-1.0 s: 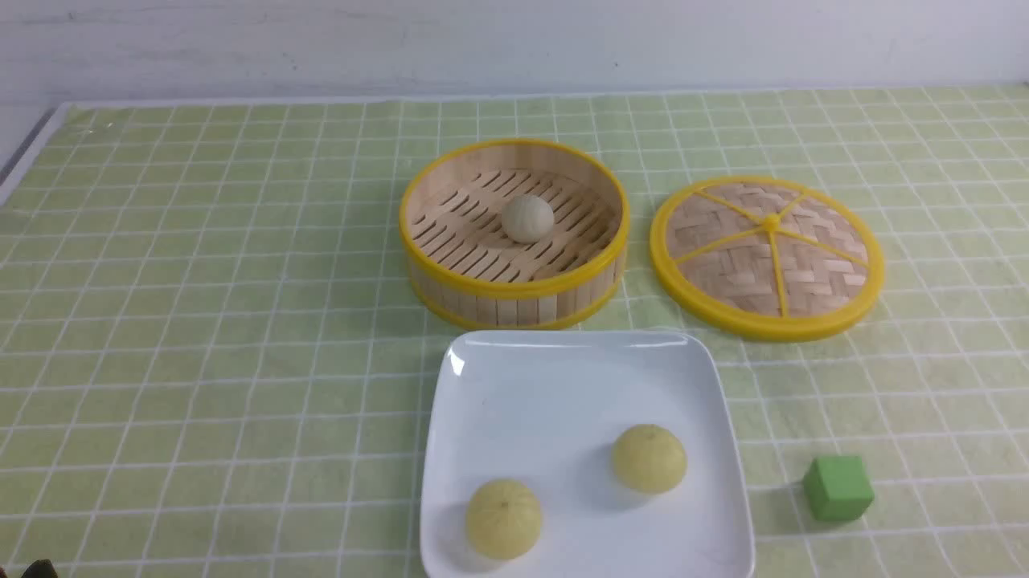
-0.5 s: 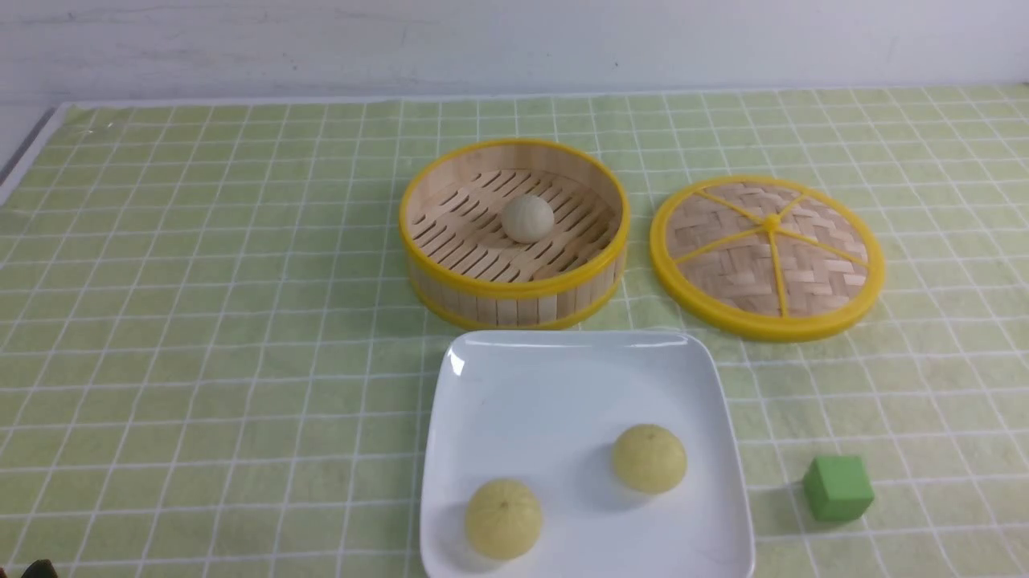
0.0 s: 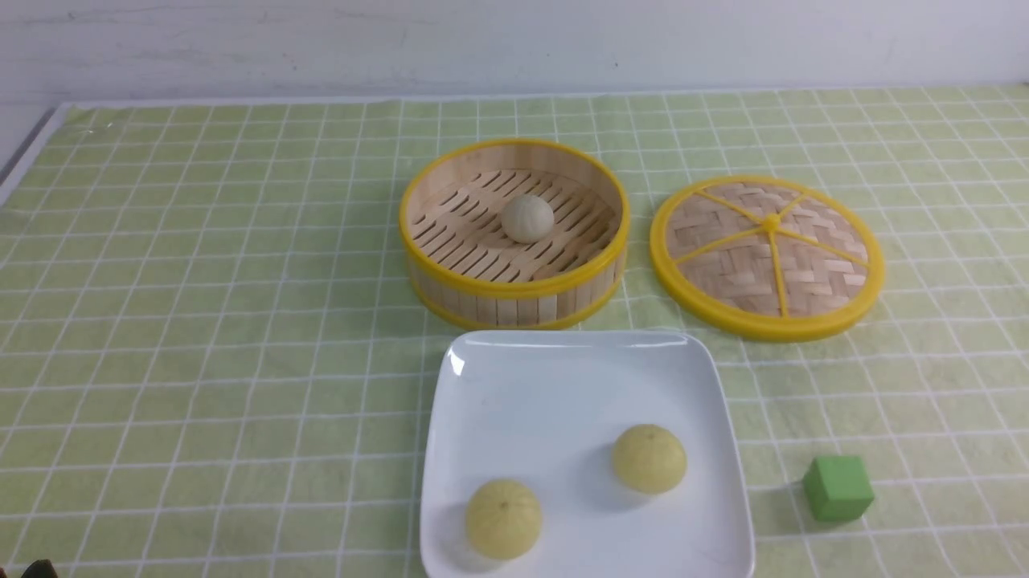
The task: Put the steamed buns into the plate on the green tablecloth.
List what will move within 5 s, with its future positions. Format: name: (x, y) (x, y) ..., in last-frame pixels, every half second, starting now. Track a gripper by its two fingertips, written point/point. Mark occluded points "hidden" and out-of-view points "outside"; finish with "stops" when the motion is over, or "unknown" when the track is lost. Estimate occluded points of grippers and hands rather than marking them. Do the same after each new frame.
white steamed bun: (527, 218) (527, 218) (527, 218) (527, 218) (527, 218) (527, 218) (527, 218) (585, 175) (592, 417) (588, 425) (585, 432)
robot's right gripper: outside outside outside (955, 449)/(955, 449) (638, 261)/(644, 259) (522, 190)/(566, 177) (510, 215)/(546, 205) (581, 158)/(585, 156) (580, 406)/(597, 398) (628, 295)/(653, 281) (890, 372)/(890, 372)

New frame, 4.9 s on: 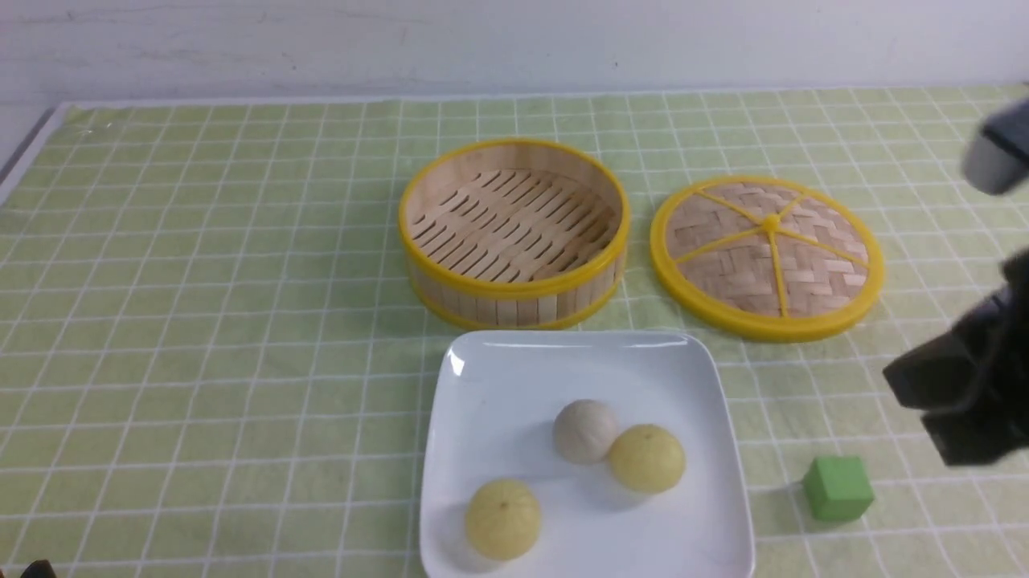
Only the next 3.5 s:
robot's right gripper: (879, 374)/(879, 374) outside outside outside outside outside stops

